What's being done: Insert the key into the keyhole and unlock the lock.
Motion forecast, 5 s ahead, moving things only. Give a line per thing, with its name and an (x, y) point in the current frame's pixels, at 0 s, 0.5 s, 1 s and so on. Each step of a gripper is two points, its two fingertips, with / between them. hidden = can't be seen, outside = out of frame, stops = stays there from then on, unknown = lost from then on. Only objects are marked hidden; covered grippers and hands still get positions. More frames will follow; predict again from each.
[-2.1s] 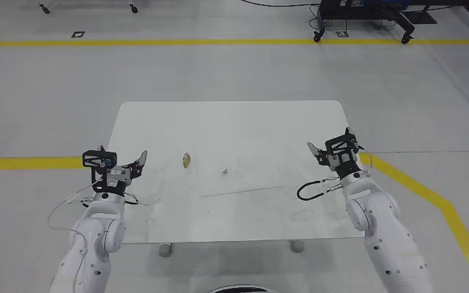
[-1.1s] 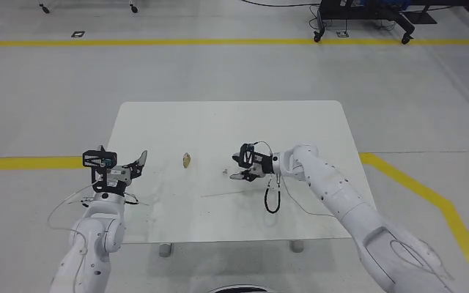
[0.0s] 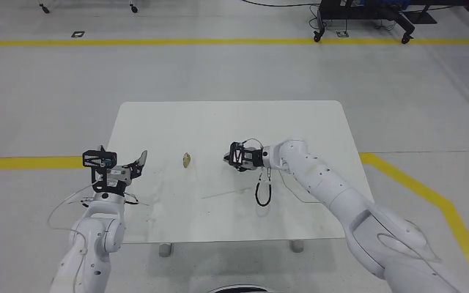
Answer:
small silver key: hidden (245, 139) (243, 138) (238, 137) (233, 136) (226, 138) (217, 142) (214, 143) stops
robot's left gripper: (102, 148)/(150, 153) (102, 148)/(151, 153) (102, 148)/(150, 153) (150, 144)/(178, 151) (170, 146)/(186, 155) (200, 148)/(190, 147) (207, 142)/(205, 143) (212, 143)/(213, 145) (215, 144)/(215, 144) (212, 142)/(212, 142) (211, 148)/(211, 148)
robot's right gripper: (224, 161)/(224, 161) (245, 140)/(245, 139) (243, 139)/(244, 139) (248, 126)/(248, 126) (246, 129)/(246, 129) (223, 132)/(223, 132) (214, 142)/(214, 142) (216, 140)/(216, 140) (215, 143)/(215, 142) (214, 145)/(214, 145) (215, 147)/(214, 145)

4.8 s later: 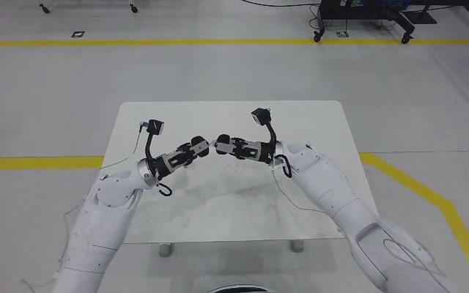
small silver key: (213, 144) (213, 147) (214, 148) (226, 138) (238, 127) (238, 127) (238, 127) (238, 127) (240, 124) (254, 113) (269, 106)
brass padlock: (186, 160) hidden (186, 160) (186, 160) (186, 160) (186, 159) (187, 157) (188, 153) (191, 149) (198, 151) (212, 148)
robot's left gripper: (209, 144)/(209, 144) (214, 151)/(214, 151) (212, 146)/(214, 148) (183, 142)/(187, 145) (167, 156)/(197, 170) (182, 154)/(197, 160) (186, 156)/(187, 156) (185, 146)/(185, 146) (188, 145)/(188, 145) (201, 149)/(201, 149) (220, 146)/(220, 146)
robot's right gripper: (216, 146)/(215, 143) (212, 149)/(212, 149) (214, 147)/(214, 147) (242, 123)/(242, 123) (241, 124)/(241, 124) (241, 124)/(241, 124) (241, 124)/(241, 124) (241, 124)/(241, 124) (241, 124)/(241, 124) (258, 110)/(258, 110) (276, 103)/(276, 103)

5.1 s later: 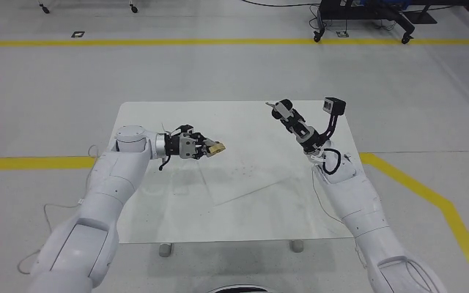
small silver key: (271, 105) (267, 105) (259, 112) (251, 120) (243, 129) (236, 129) (231, 129) (229, 132) (229, 133) (229, 132) (232, 127)
brass padlock: (214, 147) (214, 147) (214, 147) (215, 139) (215, 129) (216, 126) (217, 126) (218, 127) (218, 129) (218, 127) (215, 125)
robot's left gripper: (220, 146)/(220, 146) (220, 146)/(220, 146) (220, 146)/(220, 146) (220, 146)/(220, 145) (219, 125)/(219, 124) (219, 123)/(219, 123) (220, 124)/(220, 124) (220, 124)/(220, 124) (222, 126)/(222, 125) (221, 124)/(221, 123) (217, 122)/(217, 121)
robot's right gripper: (276, 103)/(276, 103) (271, 104)/(271, 104) (260, 111)/(260, 111) (261, 111)/(261, 111) (246, 128)/(246, 128) (237, 128)/(237, 129) (233, 129)/(233, 130) (232, 130)/(232, 130) (231, 130)/(231, 130) (232, 129)/(232, 129) (236, 124)/(236, 124)

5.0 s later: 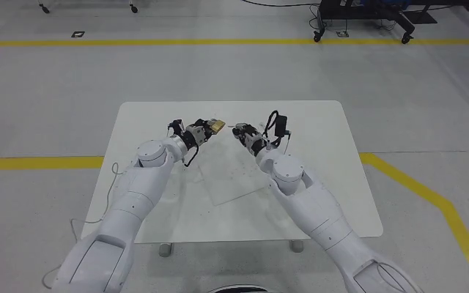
small silver key: (232, 127) (232, 127) (226, 129) stops
robot's right gripper: (236, 124)/(236, 124) (237, 124)/(237, 124) (231, 126)/(231, 126) (232, 125)/(232, 125) (232, 125)/(232, 126) (231, 125)/(231, 125) (229, 125)/(229, 126) (225, 129)/(225, 129) (224, 129)/(224, 129) (224, 125)/(228, 132) (233, 131)/(235, 138)

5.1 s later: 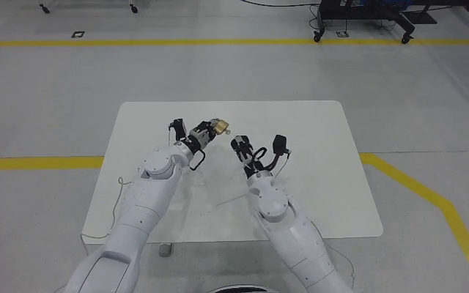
small silver key: (226, 131) (230, 137) (232, 140) (234, 139) (235, 138) (236, 139) (237, 140) (236, 143) (233, 144) (236, 157) (243, 176)
brass padlock: (220, 125) (224, 131) (227, 134) (228, 133) (229, 133) (230, 133) (231, 133) (230, 135) (228, 135) (232, 148) (241, 167)
robot's left gripper: (220, 120)/(220, 120) (229, 131)/(229, 131) (231, 132)/(231, 132) (230, 131)/(230, 130) (231, 128)/(231, 128) (232, 129)/(232, 128) (233, 128)/(232, 128) (233, 127)/(233, 127) (231, 126)/(231, 126) (236, 142)/(237, 142) (233, 165)/(247, 160)
robot's right gripper: (236, 135)/(236, 136) (233, 137)/(234, 137) (233, 135)/(233, 135) (235, 134)/(235, 134) (239, 135)/(241, 139) (236, 136)/(237, 140) (236, 141)/(236, 141) (235, 144)/(235, 144) (240, 142)/(240, 143) (288, 120)/(269, 150) (304, 119)/(283, 147)

